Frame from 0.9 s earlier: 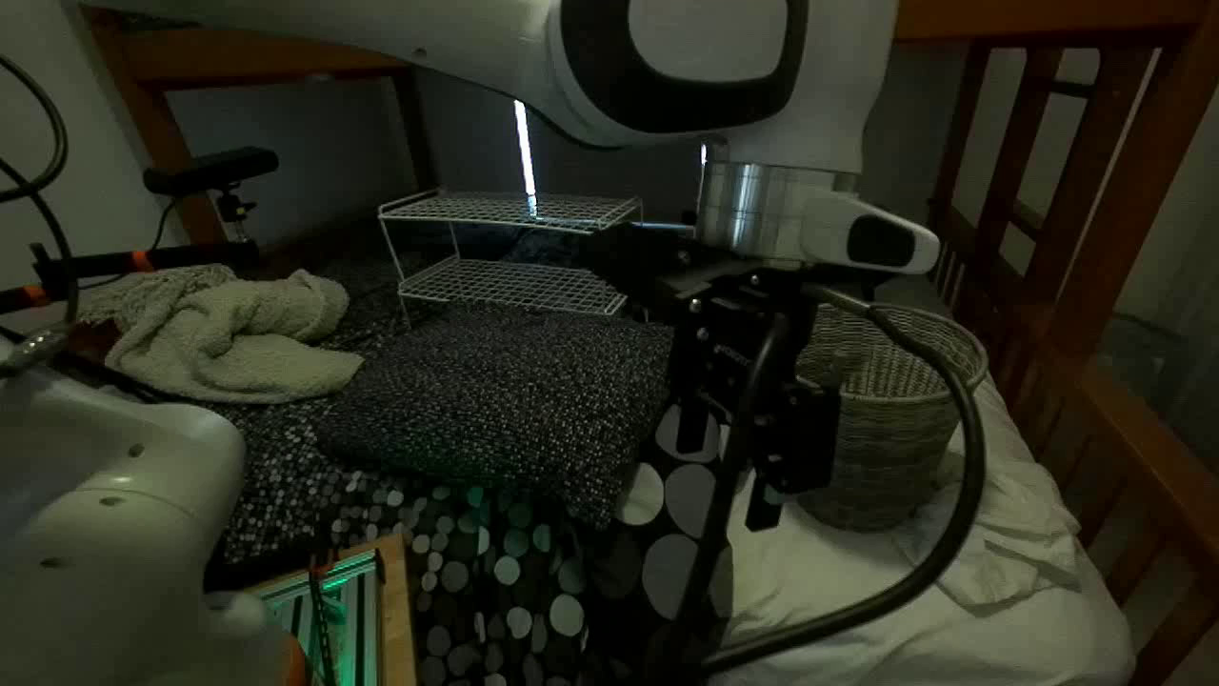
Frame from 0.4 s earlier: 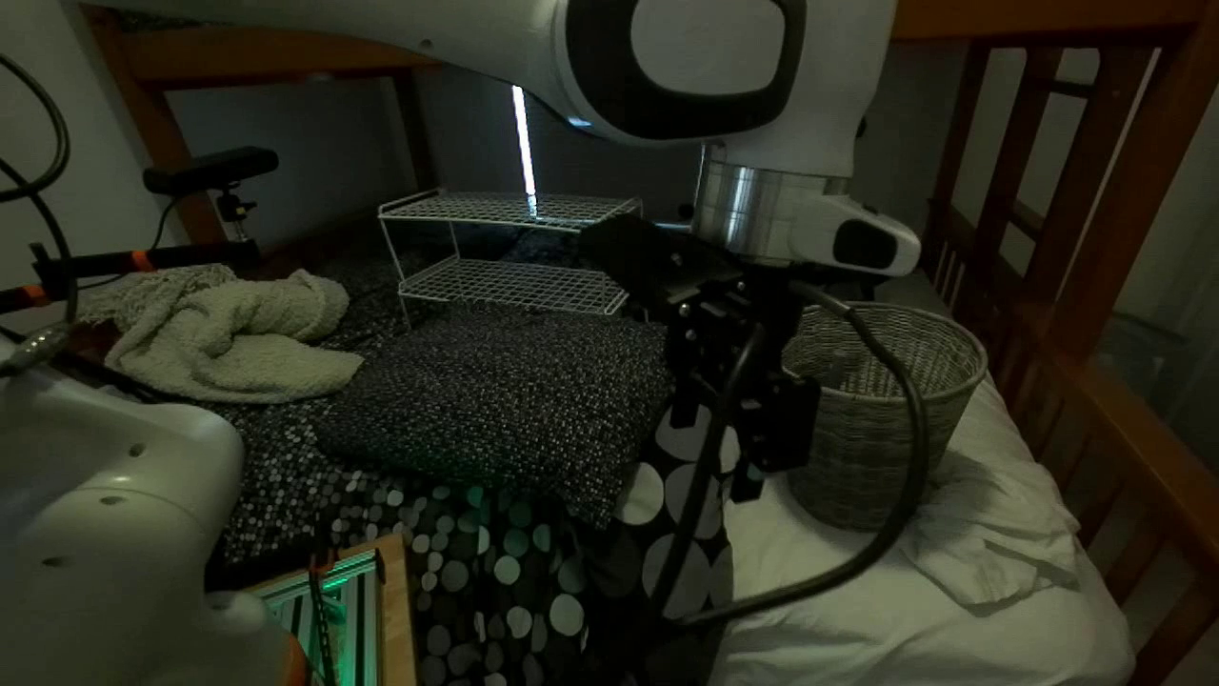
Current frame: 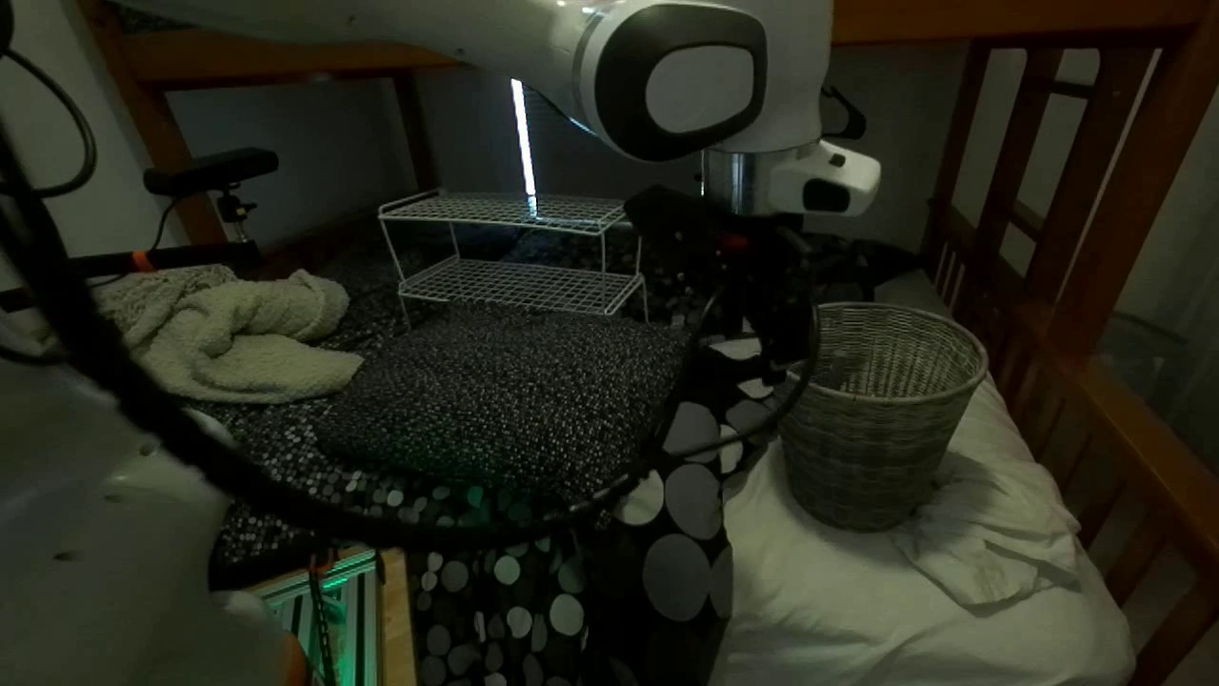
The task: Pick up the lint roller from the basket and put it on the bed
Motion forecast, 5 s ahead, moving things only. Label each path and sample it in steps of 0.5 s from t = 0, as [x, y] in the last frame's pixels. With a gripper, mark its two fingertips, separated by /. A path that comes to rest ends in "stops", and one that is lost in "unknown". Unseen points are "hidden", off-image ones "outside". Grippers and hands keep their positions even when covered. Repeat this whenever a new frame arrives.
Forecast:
gripper: [774, 384]/[735, 336] [846, 354]/[790, 313] [868, 341]/[805, 304] [834, 330]/[774, 315] [869, 350]/[805, 345] [861, 343]/[799, 341] [870, 355]/[807, 351] [882, 356]/[818, 350] [857, 360]/[812, 356] [849, 370]/[826, 367] [841, 364]/[825, 363]

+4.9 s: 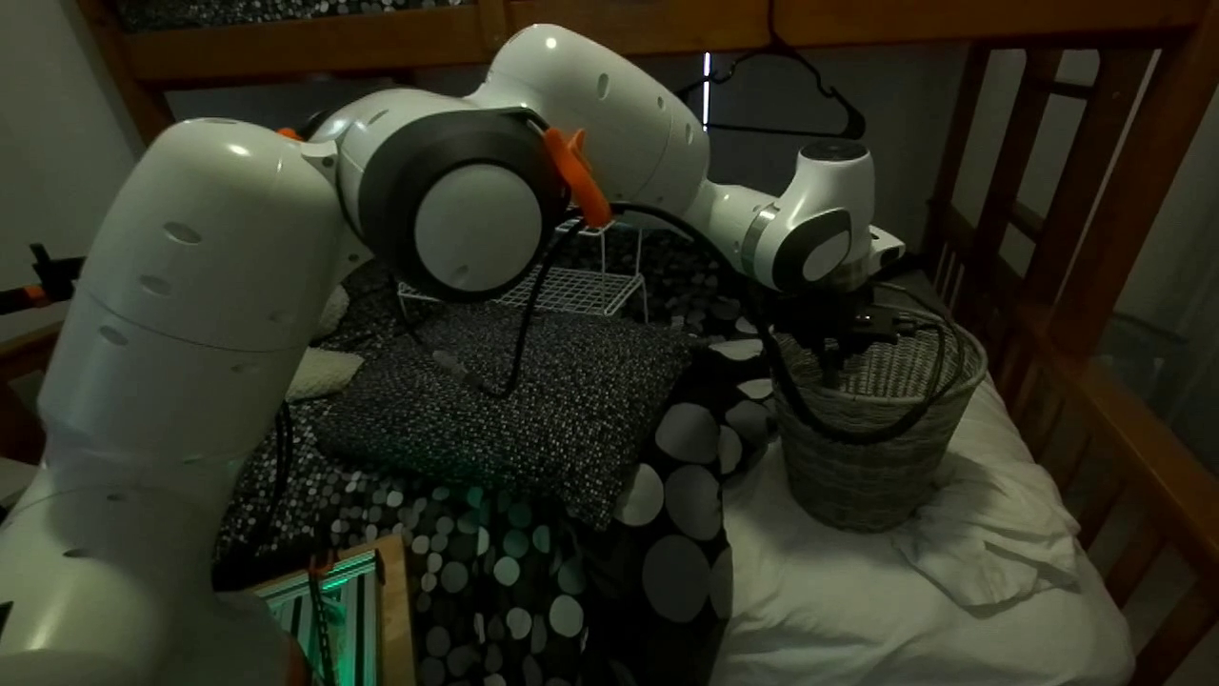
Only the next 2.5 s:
white lint roller: hidden hidden [920, 204] [843, 178] [785, 165] [768, 170]
gripper: [840, 366]/[825, 364] [894, 298]/[875, 299] [934, 111]/[911, 118] [863, 83]/[844, 86] [790, 60]/[773, 61] [780, 68]/[763, 69]

